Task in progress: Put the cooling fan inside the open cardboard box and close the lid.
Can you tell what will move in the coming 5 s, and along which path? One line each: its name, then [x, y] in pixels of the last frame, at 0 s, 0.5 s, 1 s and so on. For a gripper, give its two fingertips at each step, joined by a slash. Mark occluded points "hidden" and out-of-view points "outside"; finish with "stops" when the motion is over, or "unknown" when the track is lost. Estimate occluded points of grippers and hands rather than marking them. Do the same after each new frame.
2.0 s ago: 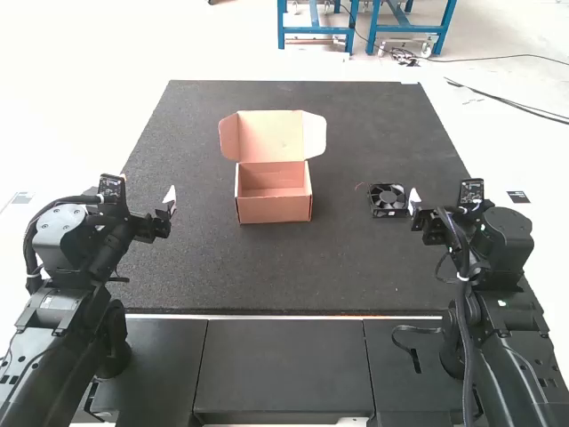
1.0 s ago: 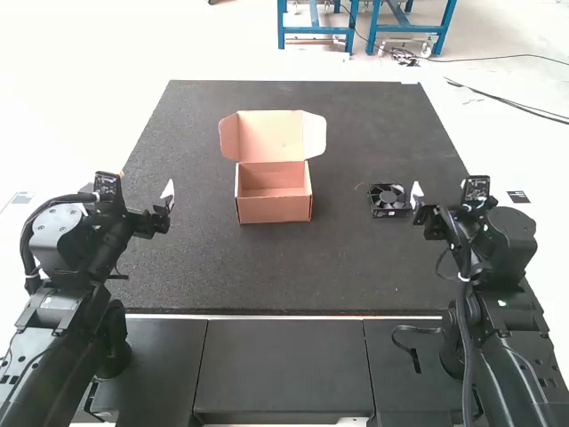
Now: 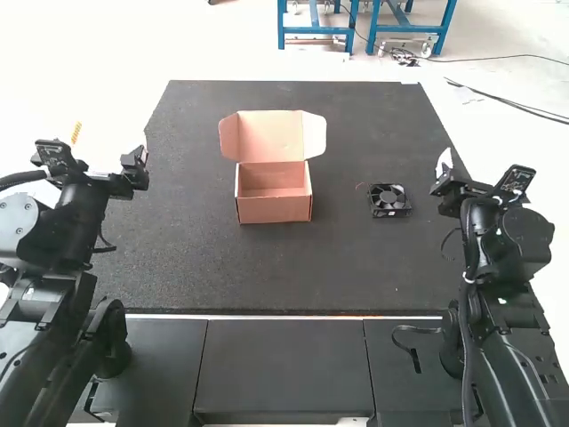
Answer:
black cooling fan: [389, 200] [389, 200] [389, 200] [389, 200] [389, 200] [389, 200] [389, 202] [390, 206] [372, 208] [275, 192] [262, 165]
robot's left gripper: [83, 127]/[139, 130] [113, 106]/[162, 110] [174, 130]/[209, 135] [183, 117]/[216, 123] [181, 112]/[216, 118] [181, 108]/[215, 114] [178, 103]/[213, 108] [173, 110]/[209, 116] [162, 110]/[200, 116] [165, 109]/[203, 113] [160, 106]/[199, 109]
robot's right gripper: [445, 156]/[491, 165] [432, 145]/[473, 156] [411, 155]/[446, 162] [401, 190]/[434, 192] [403, 200]/[435, 200] [402, 200]/[432, 198] [406, 204]/[410, 203] [408, 207]/[408, 207] [407, 198]/[407, 198] [291, 188]/[291, 188] [285, 155]/[285, 155]

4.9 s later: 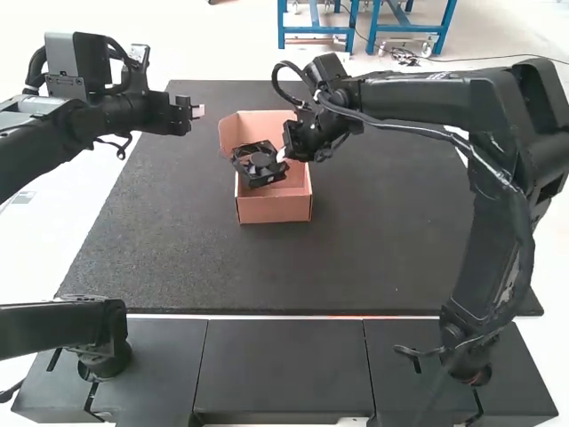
black cooling fan: [259, 164] [274, 168] [282, 173] [280, 178] [277, 183] [277, 187] [277, 190] stops
robot's left gripper: [161, 106]/[200, 109] [157, 109]/[197, 111] [153, 106]/[194, 109] [152, 112]/[193, 115] [152, 116]/[193, 119] [152, 116]/[193, 119] [158, 108]/[197, 109] [173, 110]/[209, 110] [176, 117]/[212, 117] stops
robot's right gripper: [281, 159]/[281, 159] [304, 164]/[304, 164] [296, 173]/[296, 173] [289, 173]/[289, 173] [287, 170]/[287, 170] [278, 170]/[297, 168] [287, 108]/[314, 106] [319, 116]/[346, 114] [318, 127]/[344, 124] [322, 122]/[331, 120] [321, 122]/[321, 122]

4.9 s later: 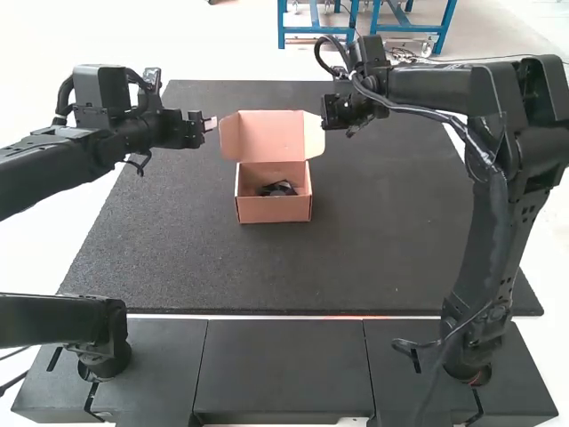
black cooling fan: [277, 193] [277, 193] [277, 193] [277, 193] [278, 192] [278, 192] [277, 195] [272, 196] [266, 200] [263, 209] [262, 211]
cardboard box with hinged lid: [273, 166] [273, 166] [272, 166] [272, 166] [273, 166] [273, 166] [273, 170] [271, 175] [267, 183] [262, 189] [260, 190]
robot's left gripper: [177, 121]/[212, 121] [187, 131]/[220, 130] [198, 121]/[227, 121] [214, 132]/[224, 131] [225, 136]/[225, 136] [231, 131]/[231, 131] [245, 145]/[245, 145] [237, 170]/[237, 170] [231, 187]/[231, 187] [226, 200]/[226, 200] [208, 191]/[228, 193]
robot's right gripper: [321, 121]/[321, 121] [319, 122]/[319, 122] [318, 123]/[318, 123] [317, 123]/[317, 123] [317, 123]/[317, 123] [313, 124]/[313, 124] [295, 137]/[295, 137] [300, 176]/[300, 176] [298, 190]/[298, 190] [292, 207]/[294, 206] [282, 208]/[303, 200]

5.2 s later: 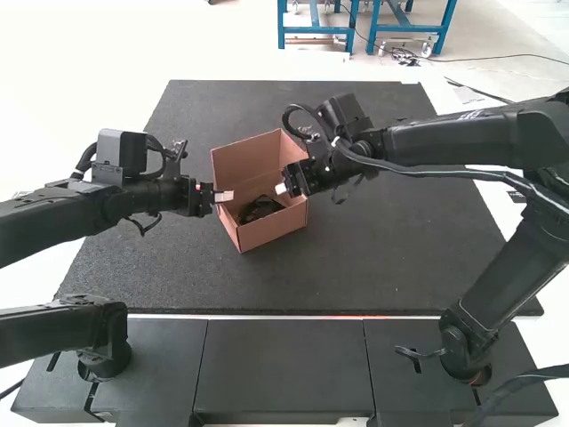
black cooling fan: [262, 211] [262, 211] [262, 210] [260, 208] [262, 211] [261, 217] [258, 217] [258, 220] [256, 227] stops
cardboard box with hinged lid: [260, 190] [260, 190] [258, 190] [253, 189] [257, 194] [257, 200] [258, 201] [258, 212] [253, 222] stops
robot's left gripper: [206, 191]/[229, 194] [204, 181]/[227, 184] [203, 179]/[226, 183] [200, 183]/[224, 185] [206, 181]/[208, 181] [208, 179]/[208, 179] [219, 172]/[219, 172] [232, 201]/[232, 201] [223, 198]/[231, 198] [219, 121]/[240, 121] [223, 171]/[245, 168]
robot's right gripper: [280, 191]/[309, 179] [286, 155]/[313, 138] [299, 155]/[299, 155] [283, 162]/[283, 162] [286, 172]/[286, 172] [293, 183]/[293, 183] [294, 186]/[294, 186] [295, 202]/[295, 202] [282, 216]/[300, 202] [281, 206]/[309, 185] [286, 177]/[318, 157]

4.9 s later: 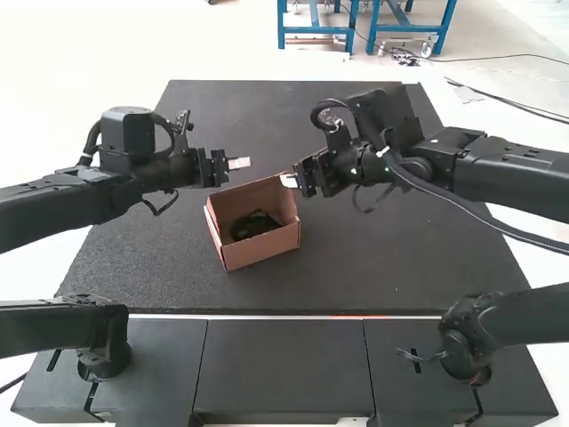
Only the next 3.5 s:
robot's left gripper: [223, 163]/[245, 160] [242, 210]/[263, 214] [250, 232]/[269, 246] [230, 200]/[256, 220] [86, 95]/[148, 114] [96, 132]/[152, 146] [124, 148]/[172, 167] [136, 170]/[180, 184]
robot's right gripper: [286, 180]/[317, 160] [284, 165]/[317, 148] [286, 167]/[319, 152] [301, 156]/[335, 143] [412, 146]/[456, 145] [442, 170]/[489, 170] [408, 174]/[452, 163] [407, 186]/[450, 182]

